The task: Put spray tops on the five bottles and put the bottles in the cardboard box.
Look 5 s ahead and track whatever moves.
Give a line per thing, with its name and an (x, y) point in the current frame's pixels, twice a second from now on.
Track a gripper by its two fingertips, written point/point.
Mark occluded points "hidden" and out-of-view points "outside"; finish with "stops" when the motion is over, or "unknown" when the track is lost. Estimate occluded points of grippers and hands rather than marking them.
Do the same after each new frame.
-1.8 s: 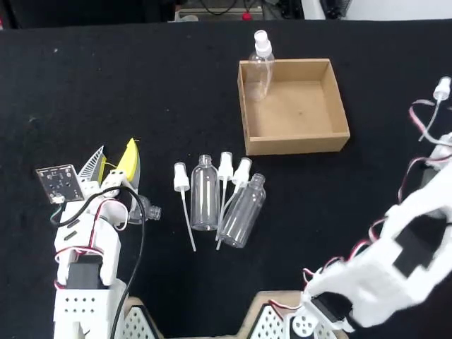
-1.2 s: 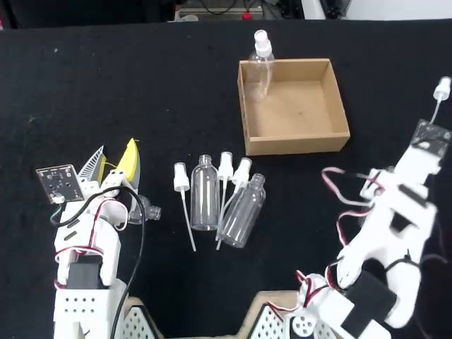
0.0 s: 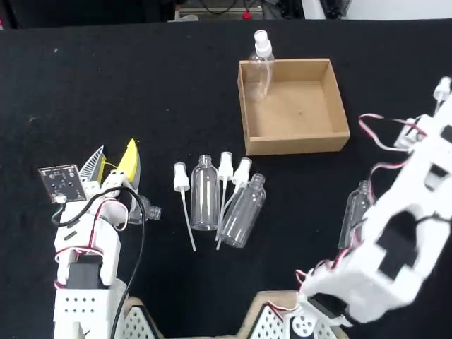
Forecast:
right gripper: (417, 144)/(438, 153) (419, 138)/(441, 147) (421, 133)/(444, 142) (421, 131)/(443, 140) (420, 129)/(442, 138) (421, 130)/(440, 138) (426, 132)/(439, 138) (426, 137)/(441, 144) (428, 131)/(445, 139) (418, 124)/(439, 133) (418, 123)/(437, 131)

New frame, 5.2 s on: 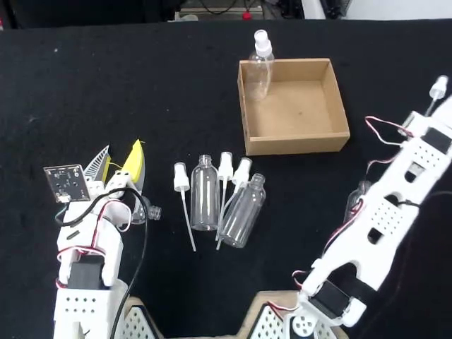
white spray top with tube: (432, 104) (436, 107) (435, 107) (434, 106) (431, 105) (429, 105) (429, 105) (429, 105) (430, 105) (434, 114) (439, 129)
right gripper: (420, 124)/(437, 131) (426, 135)/(441, 142) (421, 127)/(438, 135) (415, 119)/(436, 128) (413, 115)/(434, 124) (414, 117)/(433, 125) (414, 119)/(431, 126) (416, 119)/(429, 126) (418, 119)/(428, 124) (425, 127)/(433, 131) (435, 144)/(441, 147)

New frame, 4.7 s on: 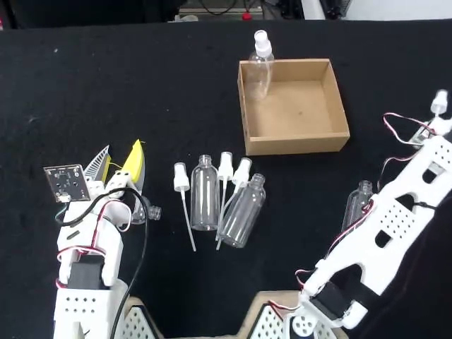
white spray top with tube: (436, 119) (440, 135) (444, 151) (420, 167) (396, 183) (393, 185) hidden (390, 172) hidden hidden hidden
left gripper: (109, 145)/(138, 139) (113, 145)/(143, 140) (117, 145)/(147, 141) (121, 145)/(151, 144) (125, 146)/(155, 147) (125, 146)/(155, 147) (125, 146)/(155, 147) (125, 146)/(155, 147) (125, 146)/(155, 147) (121, 148)/(151, 148) (114, 151)/(144, 149)
right gripper: (429, 133)/(436, 136) (438, 151)/(444, 154) (447, 169)/(451, 172) (425, 183)/(431, 186) (403, 197)/(410, 199) (388, 198)/(405, 203) (369, 182)/(395, 188) (374, 162)/(399, 169) (381, 157)/(399, 162) (356, 164)/(369, 166) (308, 175)/(322, 173)

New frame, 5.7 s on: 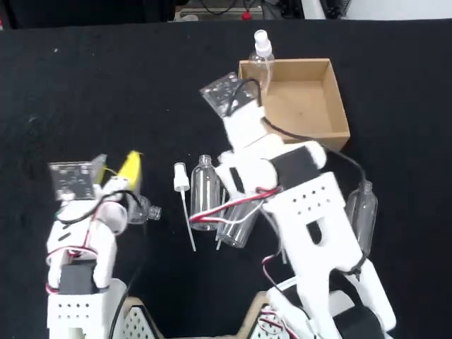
white spray top with tube: (265, 215) (207, 237) (149, 260) (137, 268) (143, 267) (143, 267) (143, 269) (144, 274) (144, 276) (148, 274) (148, 274)
left gripper: (105, 155)/(135, 150) (97, 155)/(127, 148) (89, 155)/(119, 146) (77, 160)/(109, 152) (68, 182)/(100, 175) (80, 211)/(111, 207) (107, 234)/(136, 232) (115, 244)/(142, 243) (117, 244)/(141, 244) (123, 234)/(146, 235) (123, 239)/(149, 248)
right gripper: (240, 189)/(255, 182) (255, 185)/(275, 179) (271, 180)/(296, 176) (320, 183)/(345, 185) (346, 192)/(370, 196) (344, 197)/(367, 202) stops

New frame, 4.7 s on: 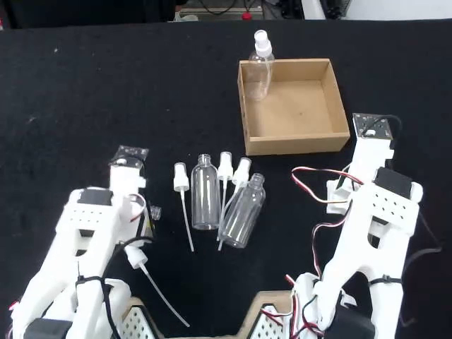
white spray top with tube: (148, 274) (148, 274) (138, 270) (141, 255) (127, 238) (112, 222) (102, 199) (111, 162) (128, 166) (134, 170) (134, 173)
left gripper: (125, 231)/(151, 235) (122, 244)/(148, 256) (127, 247)/(146, 257) (129, 230)/(145, 230) (117, 209)/(134, 209) (104, 189)/(122, 187) (94, 164)/(113, 161) (99, 130)/(119, 127) (117, 132)/(136, 130) (124, 135)/(143, 134) (124, 138)/(143, 137)
right gripper: (343, 198)/(367, 203) (344, 198)/(367, 203) (344, 198)/(367, 203) (344, 198)/(367, 203) (345, 198)/(369, 203) (347, 198)/(370, 204) (348, 200)/(372, 206) (348, 205)/(376, 212) (349, 204)/(382, 216) (346, 206)/(382, 216) (346, 205)/(377, 213)

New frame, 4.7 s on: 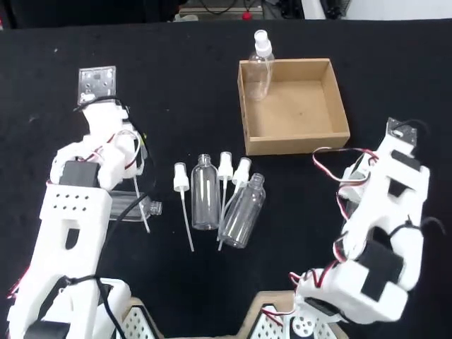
white spray top with tube: (134, 172) (134, 173) (134, 159) (150, 127) (171, 90) (191, 54) (207, 61) (224, 68) (226, 61) (226, 58) (230, 87)
clear plastic bottle: (359, 219) (359, 214) (355, 164) (324, 154) (285, 153) (246, 153) stops
left gripper: (124, 138)/(143, 136) (124, 138)/(143, 137) (124, 124)/(143, 123) (136, 98)/(161, 98) (151, 68)/(184, 71) (167, 38)/(206, 43) (186, 42)/(224, 51) (205, 46)/(242, 58) (206, 36)/(245, 49) (205, 30)/(245, 44) (212, 58)/(251, 75)
right gripper: (345, 208)/(379, 216) (347, 203)/(375, 210) (341, 159)/(374, 166) (307, 148)/(342, 148) (265, 145)/(301, 137) (223, 143)/(261, 126) stops

